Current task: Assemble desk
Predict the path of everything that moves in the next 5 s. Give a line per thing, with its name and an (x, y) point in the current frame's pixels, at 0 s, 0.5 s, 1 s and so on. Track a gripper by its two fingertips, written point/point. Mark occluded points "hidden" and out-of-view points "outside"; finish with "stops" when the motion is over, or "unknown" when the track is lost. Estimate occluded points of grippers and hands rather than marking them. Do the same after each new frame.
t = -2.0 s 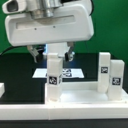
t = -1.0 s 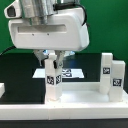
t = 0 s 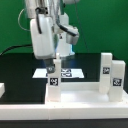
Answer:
white desk leg with marker tags: (54, 81) (54, 81) (54, 81) (55, 81) (57, 81) (57, 81) (57, 81) (57, 82) (56, 82) (55, 82) (54, 82)
gripper: (52, 66)/(52, 70) (45, 65)/(60, 70) (43, 68)/(68, 69) (46, 68)/(63, 69) (51, 68)/(58, 70) (54, 67)/(54, 71) (55, 67)/(70, 74) (48, 70)/(72, 74) (47, 73)/(67, 74) (51, 73)/(61, 75) (52, 73)/(56, 75)

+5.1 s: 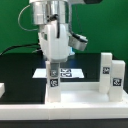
gripper: (52, 73)/(55, 75) (52, 72)/(59, 76) (46, 73)/(66, 76) (42, 72)/(66, 74) (41, 73)/(66, 74) (49, 73)/(59, 74) (56, 73)/(63, 75) (60, 73)/(59, 75) (60, 73)/(56, 76) (62, 68)/(59, 73) (67, 46)/(65, 46)

